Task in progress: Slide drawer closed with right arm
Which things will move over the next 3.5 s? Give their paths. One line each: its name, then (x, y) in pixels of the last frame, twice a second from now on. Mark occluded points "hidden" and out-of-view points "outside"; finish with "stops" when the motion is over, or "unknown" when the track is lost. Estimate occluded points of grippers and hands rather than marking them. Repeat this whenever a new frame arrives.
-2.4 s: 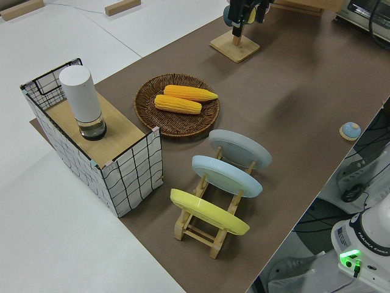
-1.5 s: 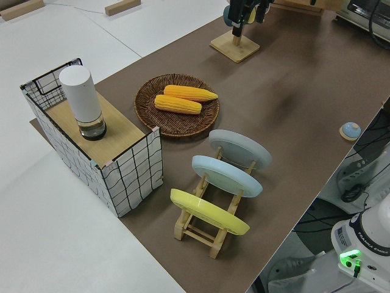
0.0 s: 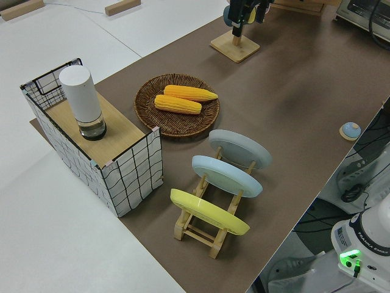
wooden drawer: (307, 1) (303, 1) (301, 1) stops

